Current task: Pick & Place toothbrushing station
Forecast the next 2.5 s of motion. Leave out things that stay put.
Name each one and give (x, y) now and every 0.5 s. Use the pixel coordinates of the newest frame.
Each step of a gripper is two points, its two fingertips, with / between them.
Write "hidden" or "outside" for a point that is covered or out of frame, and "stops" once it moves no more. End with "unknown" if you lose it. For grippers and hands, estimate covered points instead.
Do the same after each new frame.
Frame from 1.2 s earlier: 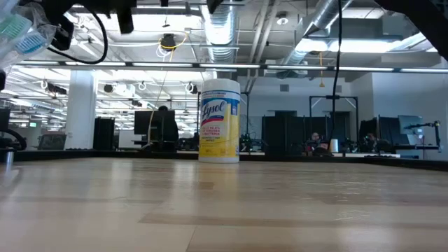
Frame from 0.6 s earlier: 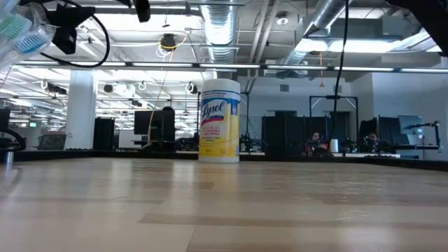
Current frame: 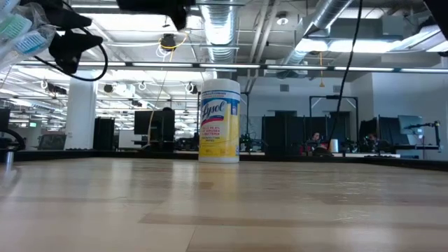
robot's left gripper: (102, 41)/(92, 26) (104, 61)/(93, 46) (104, 58)/(93, 44) (108, 59)/(97, 48) (107, 49)/(95, 38) (106, 47)/(93, 35)
robot's right gripper: outside/(115, 1) (197, 8)/(197, 13) (280, 55)/(279, 58) (321, 74)/(319, 76) (335, 73)/(334, 76) (352, 55)/(350, 57)

